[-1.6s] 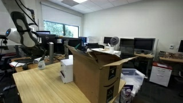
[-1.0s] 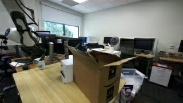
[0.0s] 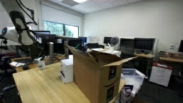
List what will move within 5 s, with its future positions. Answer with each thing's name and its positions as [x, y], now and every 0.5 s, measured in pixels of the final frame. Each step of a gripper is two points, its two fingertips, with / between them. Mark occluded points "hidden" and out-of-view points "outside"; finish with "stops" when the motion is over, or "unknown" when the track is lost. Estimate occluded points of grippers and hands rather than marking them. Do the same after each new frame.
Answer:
black marker: [41, 54] [42, 55] [43, 56] [43, 56] [44, 57] [44, 57] [44, 59] [43, 60] stops
gripper: [44, 48]/[44, 48] [45, 48]/[45, 48] [47, 49]/[46, 49] [47, 50]/[47, 50] [48, 50]/[47, 50] [48, 50]/[47, 50] [47, 52]/[46, 52] [48, 53]/[46, 52] [46, 56]/[42, 54] [44, 60]/[40, 58] [41, 66]/[37, 65]

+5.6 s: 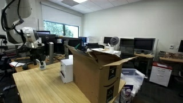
gripper: [43, 64]/[37, 65] [43, 61]/[36, 60] [42, 58]/[36, 58] [44, 55]/[40, 54] [51, 52]/[48, 50] [56, 47]/[54, 46] [56, 45]/[54, 46] [59, 44]/[54, 45] [62, 45]/[54, 45] [61, 45]/[52, 44] [58, 44]/[50, 43]

